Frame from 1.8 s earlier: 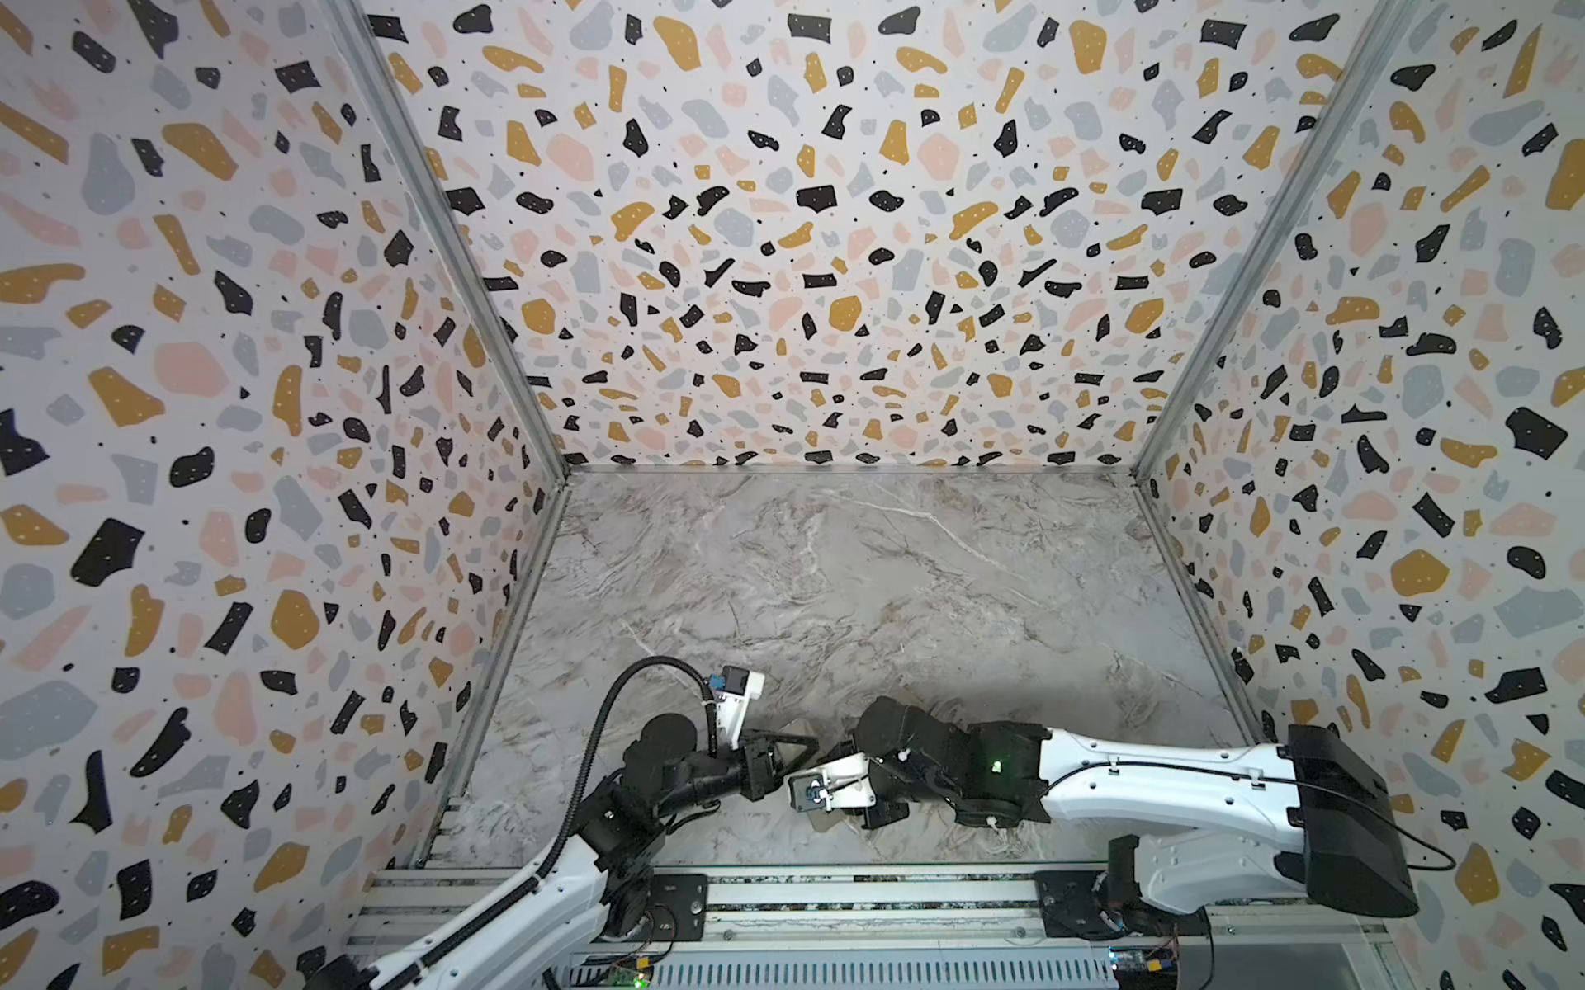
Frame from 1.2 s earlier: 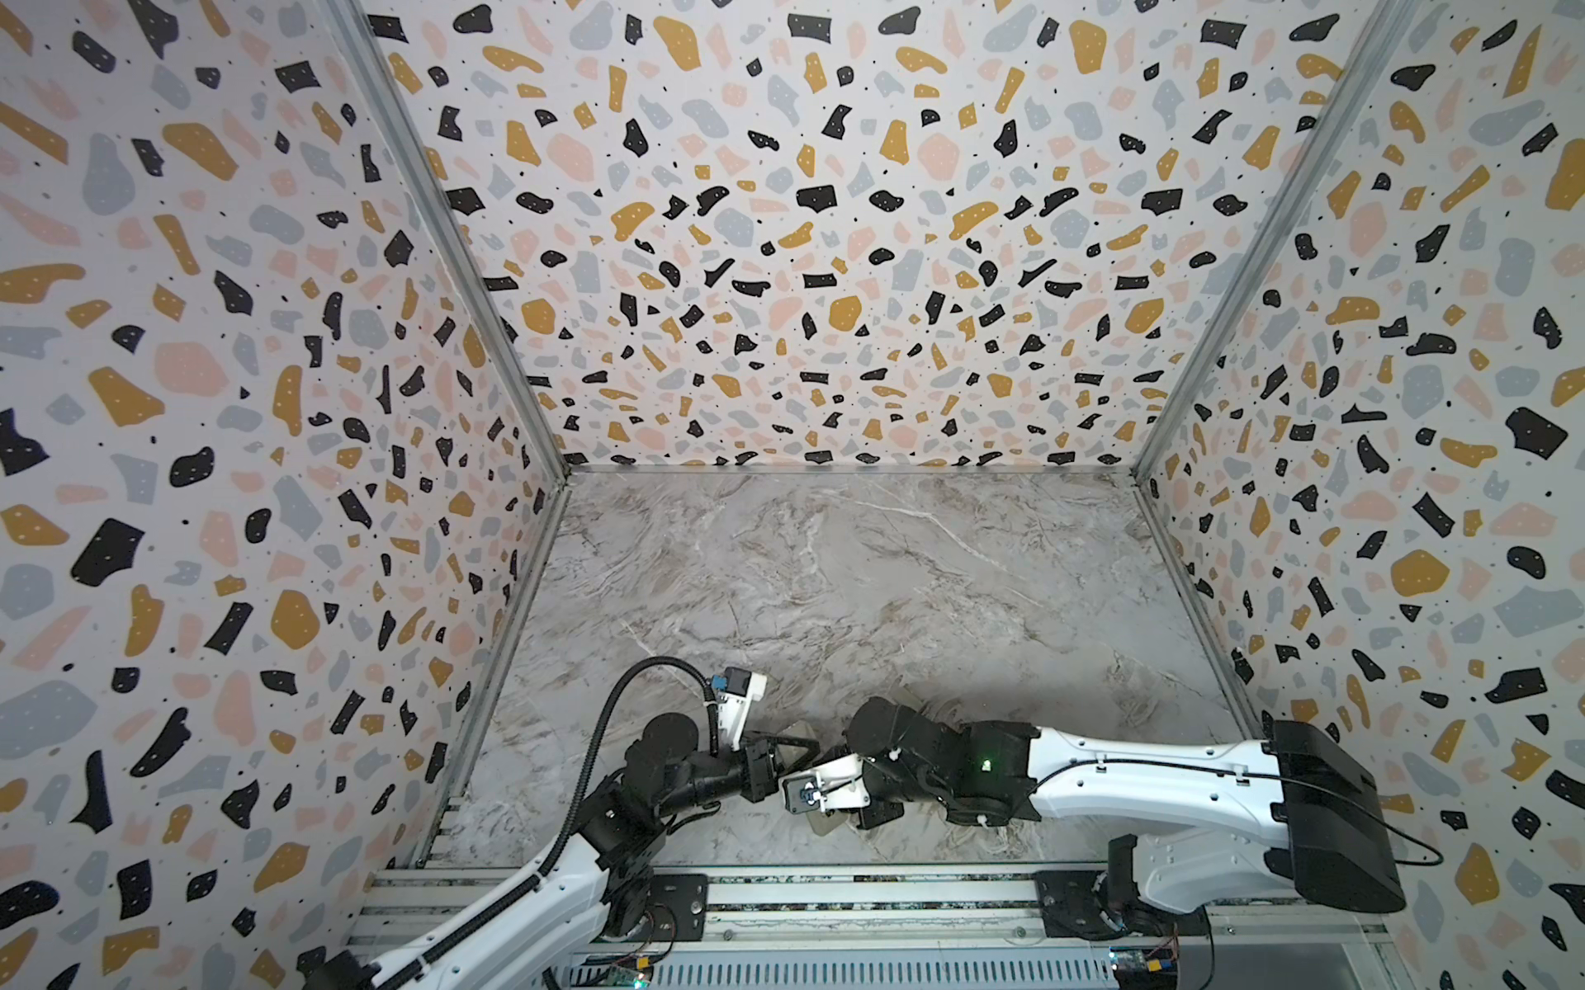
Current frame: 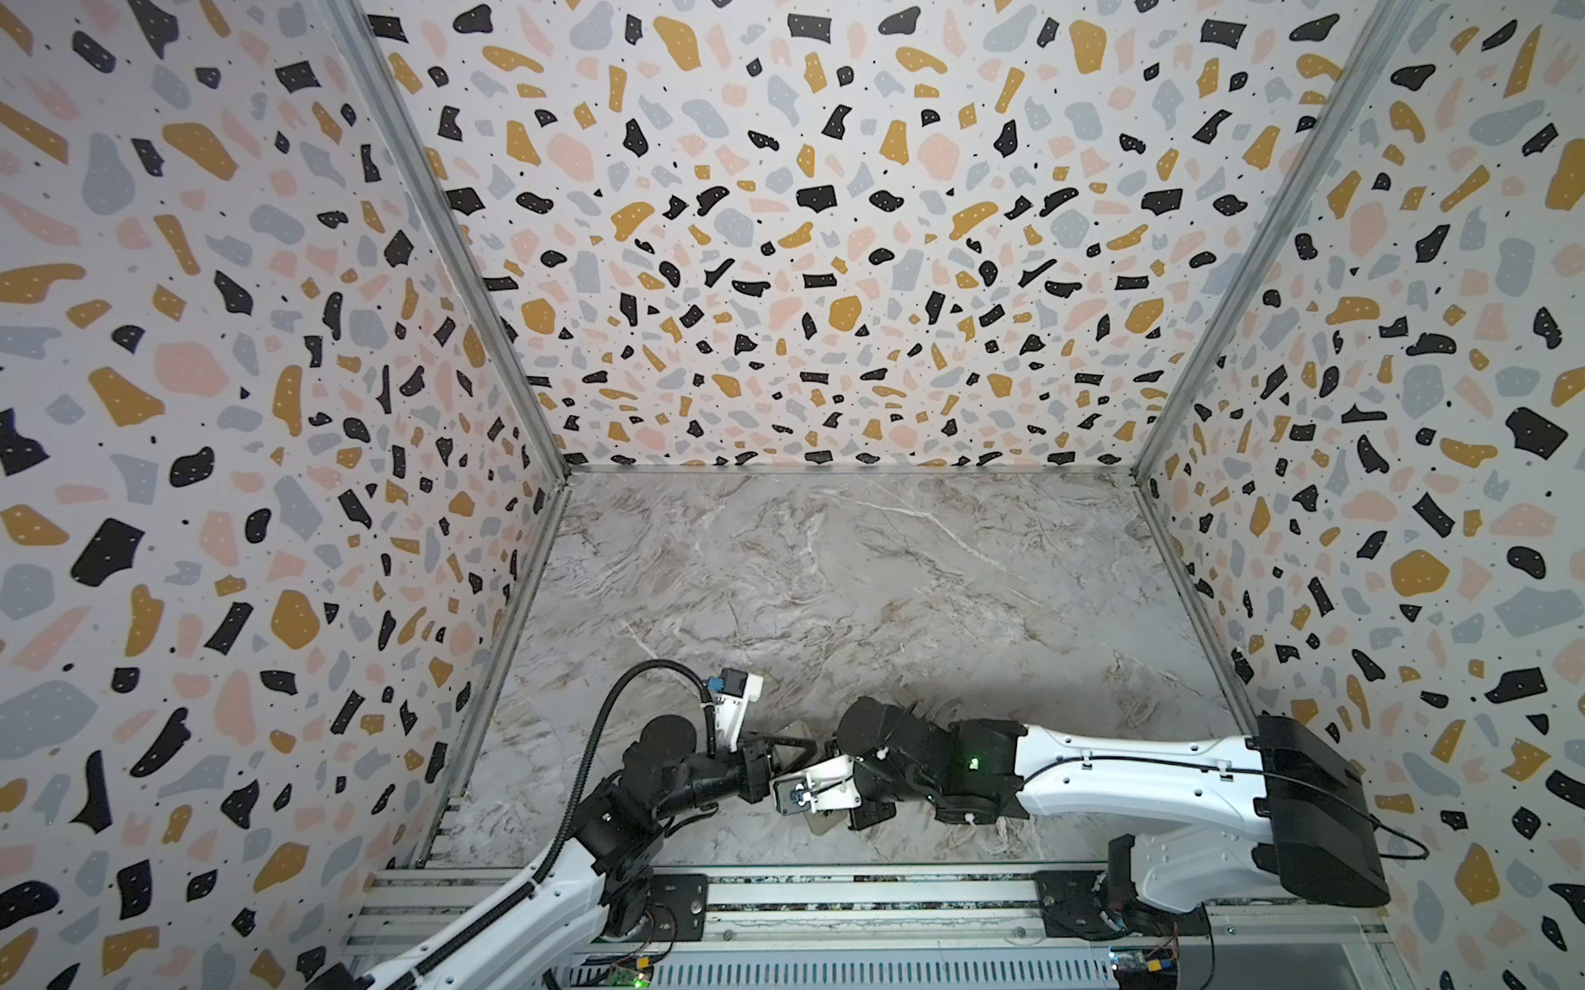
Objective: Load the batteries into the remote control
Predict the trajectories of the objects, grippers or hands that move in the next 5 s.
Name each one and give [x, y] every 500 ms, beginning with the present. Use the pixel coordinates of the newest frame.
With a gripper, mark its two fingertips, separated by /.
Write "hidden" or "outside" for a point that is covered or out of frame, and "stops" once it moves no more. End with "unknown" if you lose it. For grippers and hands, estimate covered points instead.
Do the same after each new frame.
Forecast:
robot's right gripper: [813, 783]/[811, 772] [811, 784]/[810, 774] [810, 787]/[808, 778] [810, 786]/[808, 779] [808, 779]/[808, 778] [809, 779]/[809, 776] [812, 781]/[812, 773] [822, 778]/[821, 772] [845, 787]/[844, 772] [837, 786]/[836, 768] [828, 783]/[826, 767]

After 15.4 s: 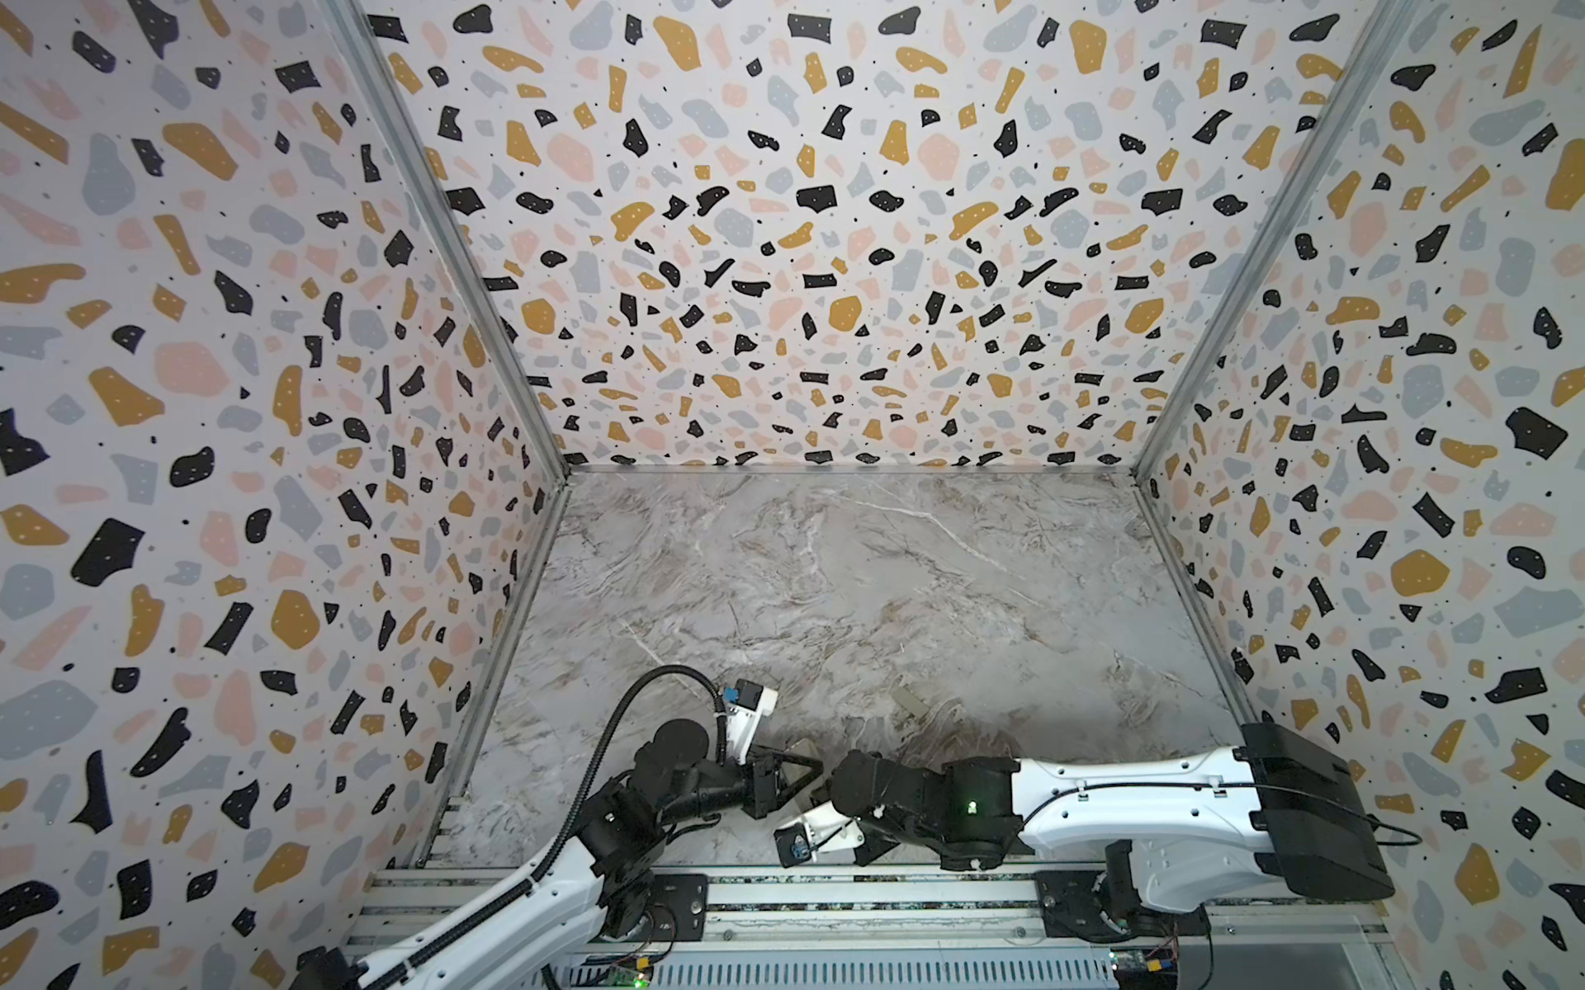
robot's left gripper: [814, 766]/[821, 769] [814, 763]/[821, 765] [815, 761]/[822, 764] [818, 763]/[824, 766] [819, 762]/[826, 765] [819, 762]/[826, 765] [817, 764]/[824, 767] [813, 769]/[820, 772] [810, 767]/[817, 769] [813, 756]/[820, 758] [810, 733]/[817, 735]
robot's right gripper: [821, 804]/[818, 790] [822, 800]/[819, 786] [821, 796]/[819, 785] [820, 806]/[817, 788] [820, 798]/[818, 783] [826, 800]/[824, 788] [827, 798]/[826, 788] [823, 801]/[822, 794] [824, 808]/[823, 802] [831, 793]/[830, 772] [890, 694]/[914, 659]

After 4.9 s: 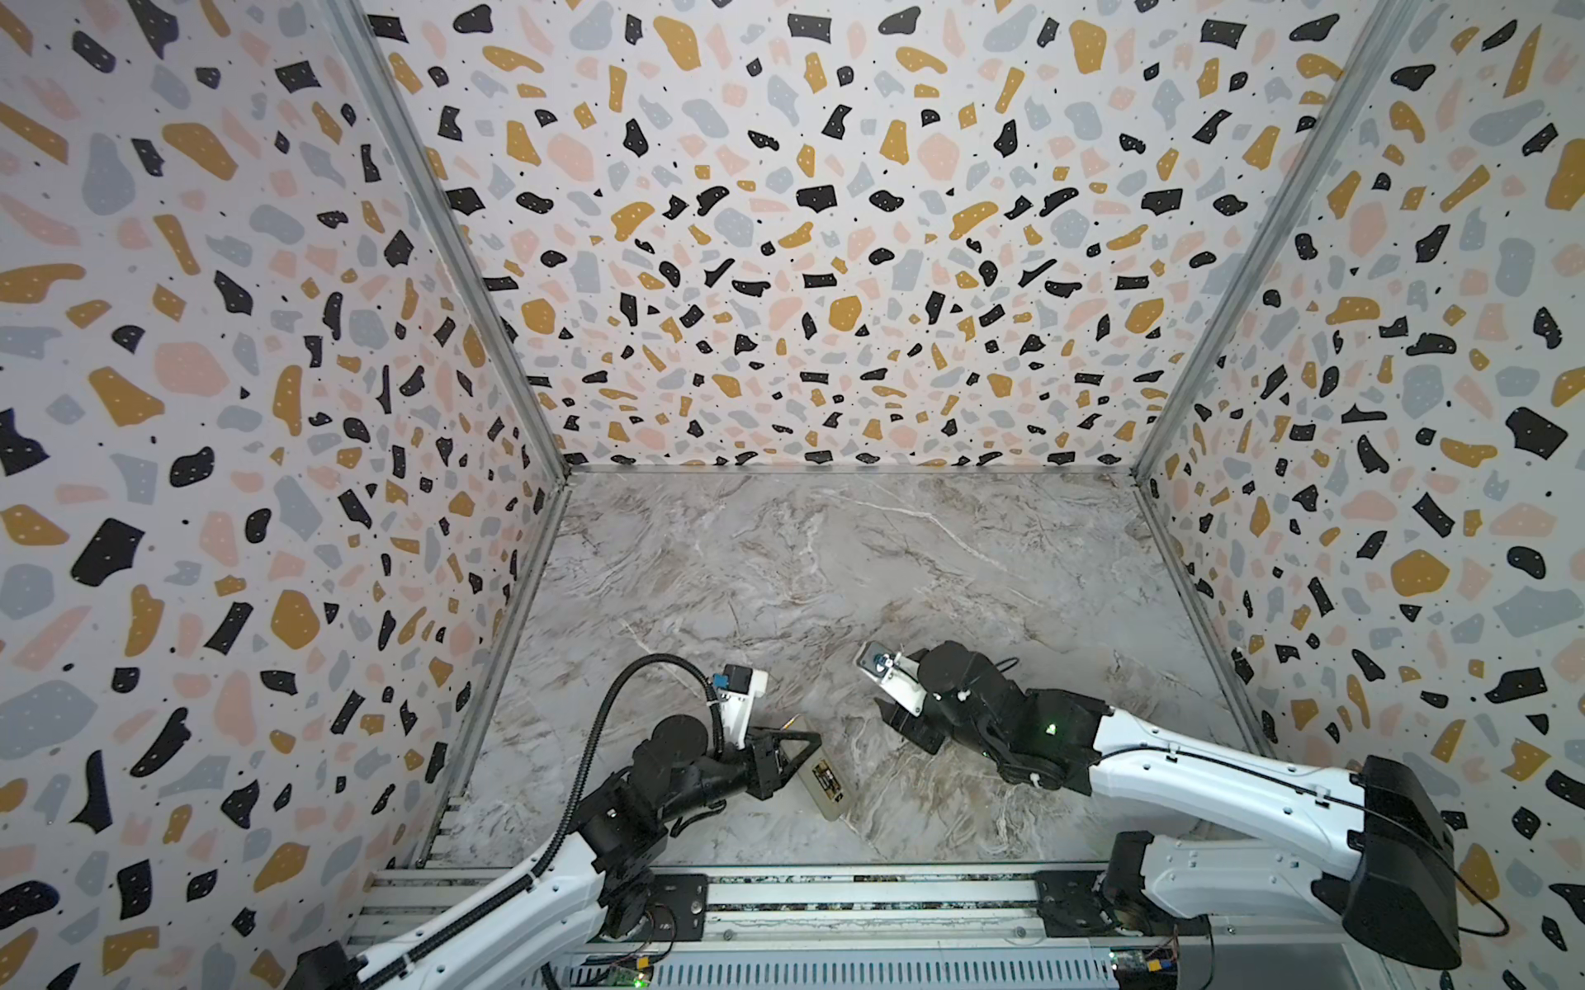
beige remote control: [817, 767] [814, 755] [812, 748] [812, 747] [811, 747] [805, 742] [796, 728] stops
black and gold battery: [825, 785] [823, 769] [822, 761] [822, 760] [821, 759] [815, 752] [808, 737] hidden hidden hidden hidden
black and gold battery: [832, 780] [829, 764] [827, 756] [827, 755] [826, 754] [820, 747] [813, 732] hidden hidden hidden hidden
beige battery cover: hidden [909, 728] [909, 728] [909, 728] [908, 728] [905, 728] hidden hidden hidden hidden [812, 738]
robot's left gripper: [811, 738]/[819, 740] [802, 724]/[809, 725] [799, 717]/[806, 718] [799, 718]/[806, 718] [799, 717]/[806, 717] [794, 715]/[801, 715] [778, 698]/[784, 696] stops
robot's right gripper: [877, 700]/[898, 665] [907, 707]/[936, 675] [913, 724]/[942, 694] [915, 724]/[936, 701] [911, 721]/[926, 704] [912, 718]/[921, 707] [884, 718]/[892, 704] [843, 744]/[848, 727] [826, 740]/[831, 722] [806, 739]/[812, 722] [811, 733]/[817, 716]

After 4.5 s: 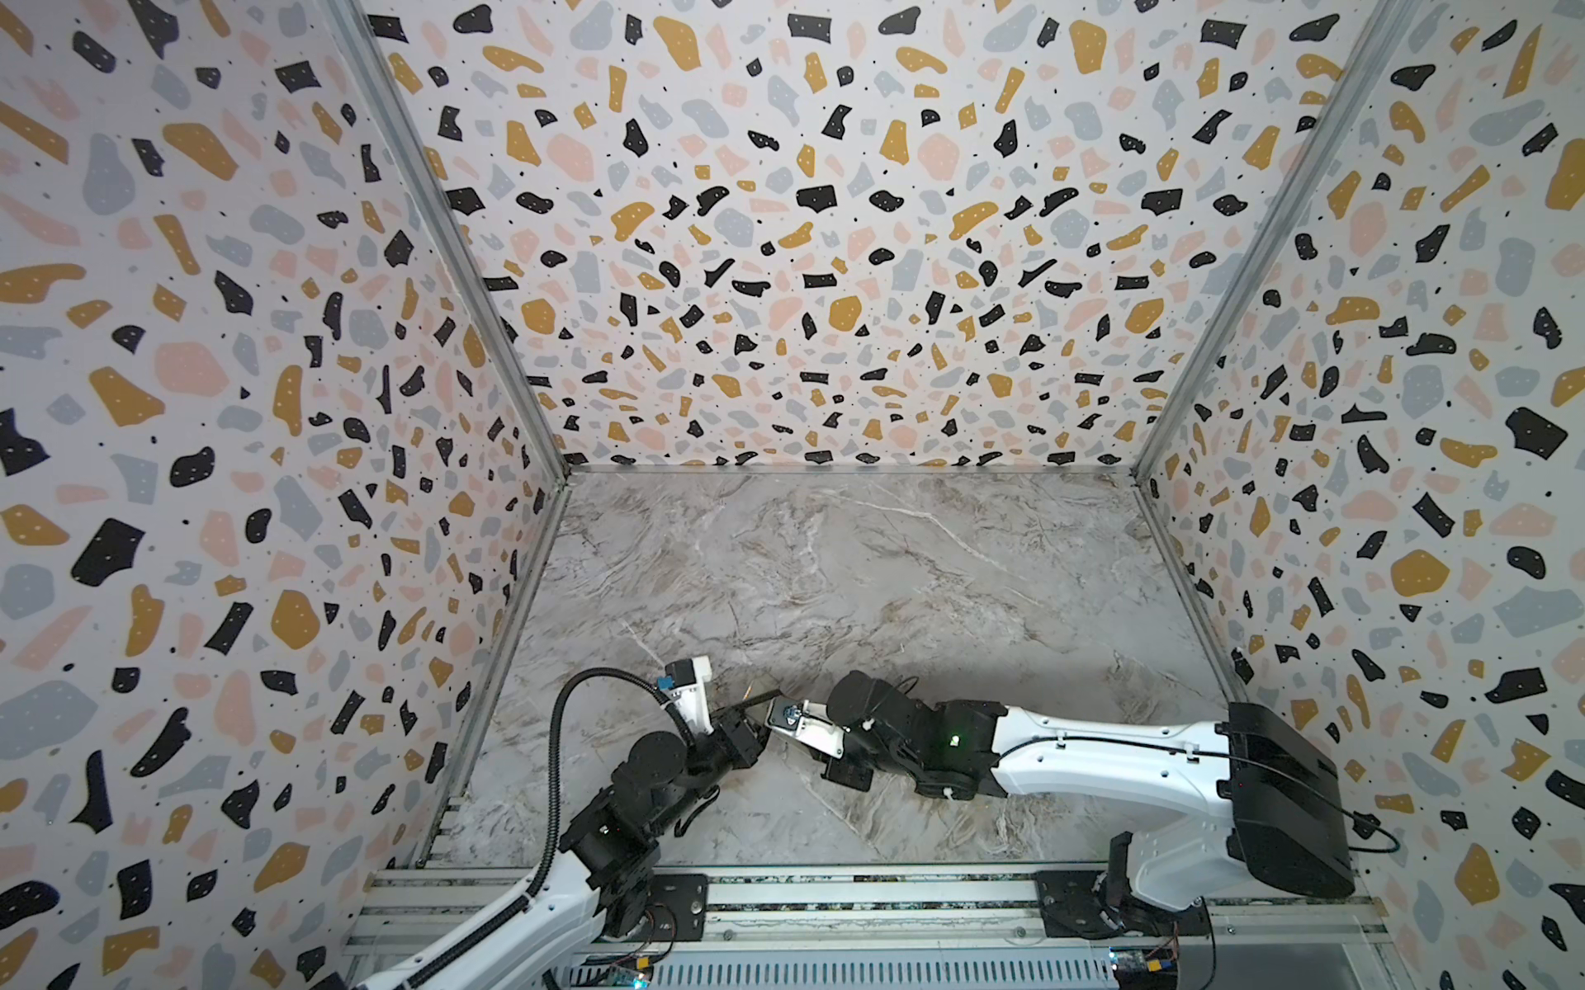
robot's right gripper: [807, 740]/[812, 722] [811, 733]/[817, 716] [812, 736]/[818, 720] [812, 738]/[818, 721] [812, 743]/[817, 727] [811, 745]/[817, 728] [806, 741]/[812, 725] [798, 745]/[809, 716] [799, 742]/[814, 703] [819, 730]/[837, 694] [819, 729]/[836, 695]

